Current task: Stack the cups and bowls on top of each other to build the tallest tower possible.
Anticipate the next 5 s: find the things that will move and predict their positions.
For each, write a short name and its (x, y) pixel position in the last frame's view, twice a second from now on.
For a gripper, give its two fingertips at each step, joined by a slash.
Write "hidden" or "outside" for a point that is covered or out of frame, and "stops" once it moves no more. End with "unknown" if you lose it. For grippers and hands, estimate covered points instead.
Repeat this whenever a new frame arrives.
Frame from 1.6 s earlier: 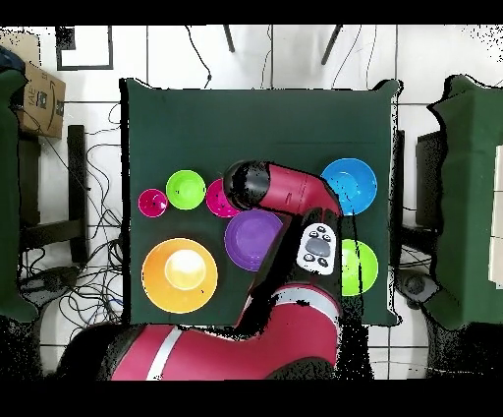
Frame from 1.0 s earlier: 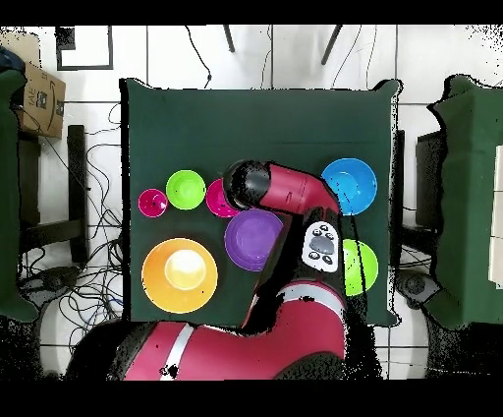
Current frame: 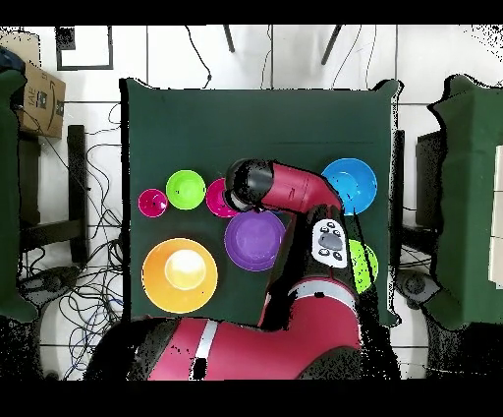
gripper: (251, 189)/(261, 201) (253, 192)/(263, 203) (256, 187)/(266, 197) (257, 182)/(267, 192) (256, 185)/(266, 195) (262, 187)/(272, 198) (267, 181)/(277, 192) (264, 179)/(274, 191) (257, 178)/(267, 190) (259, 180)/(269, 192) (269, 182)/(279, 194)

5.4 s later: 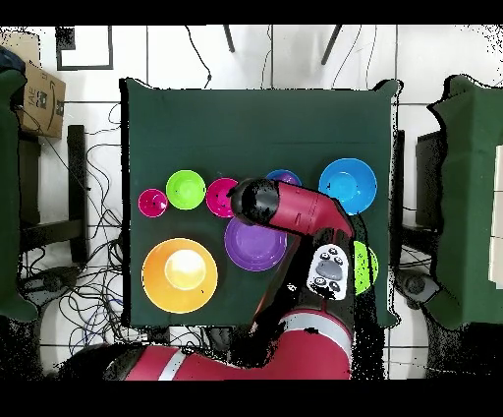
purple cup: (283, 189) (283, 189) (283, 189) (282, 189) (280, 190) (278, 189) (279, 183) (278, 184) (278, 184) (278, 184) (280, 178)
gripper: (273, 192)/(283, 204) (271, 197)/(280, 209) (269, 199)/(279, 211) (269, 206)/(279, 217) (271, 212)/(281, 222) (271, 212)/(281, 223) (274, 209)/(284, 220) (280, 202)/(290, 213) (275, 198)/(285, 209) (266, 193)/(276, 204) (264, 190)/(275, 200)

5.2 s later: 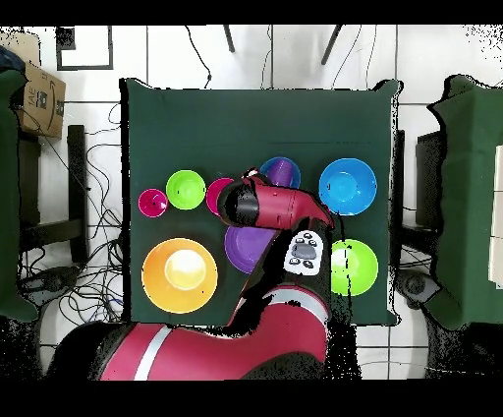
small blue bowl: (280, 177) (282, 166) stops
purple cup: (281, 175) (283, 164) stops
gripper: (266, 179)/(276, 189) (269, 154)/(281, 164) (275, 155)/(286, 166) (286, 158)/(297, 169) (287, 152)/(298, 164) (282, 151)/(293, 162) (276, 146)/(286, 159) (270, 158)/(278, 171) (260, 178)/(268, 191) (259, 186)/(267, 198) (262, 188)/(270, 200)

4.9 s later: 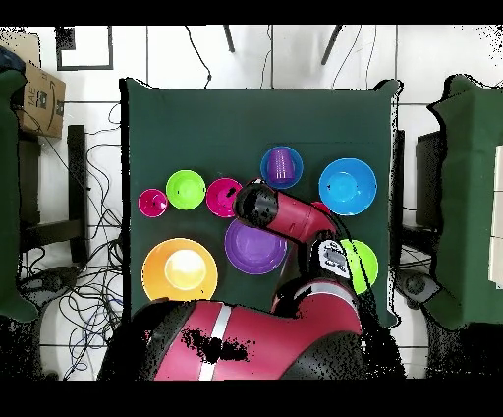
gripper: (262, 188)/(269, 200) (269, 184)/(276, 196) (275, 175)/(282, 189) (276, 164)/(283, 178) (278, 158)/(286, 171) (279, 158)/(287, 171) (280, 159)/(288, 171) (285, 156)/(293, 168) (285, 157)/(293, 169) (285, 158)/(294, 170) (279, 160)/(287, 172)

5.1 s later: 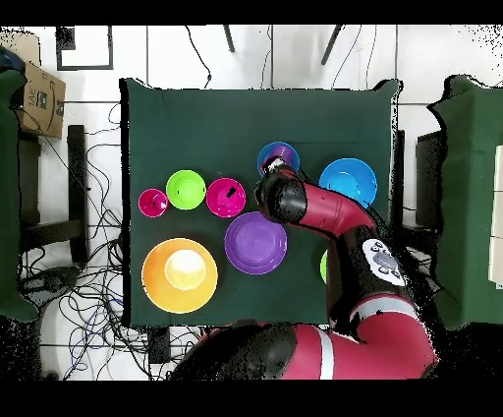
gripper: (277, 161)/(286, 173) (264, 172)/(273, 183) (259, 174)/(268, 185) (259, 175)/(268, 186) (256, 183)/(265, 194) (256, 181)/(265, 192) (264, 165)/(273, 177) (272, 152)/(281, 164) (270, 147)/(279, 160) (268, 149)/(276, 162) (260, 159)/(269, 171)

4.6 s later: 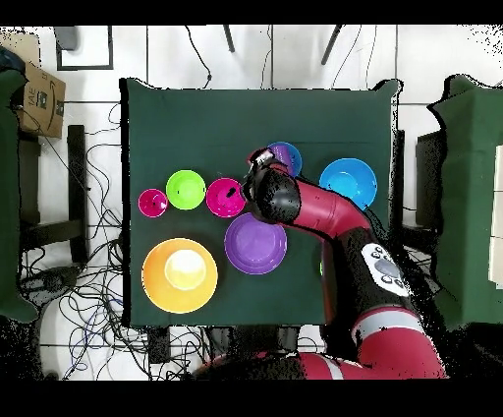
gripper: (266, 150)/(275, 163) (260, 162)/(269, 174) (262, 169)/(271, 181) (276, 167)/(284, 179) (283, 167)/(291, 180) (278, 167)/(286, 180) (276, 166)/(284, 179) (274, 166)/(282, 178) (274, 166)/(282, 177) (275, 162)/(283, 173) (283, 157)/(285, 160)

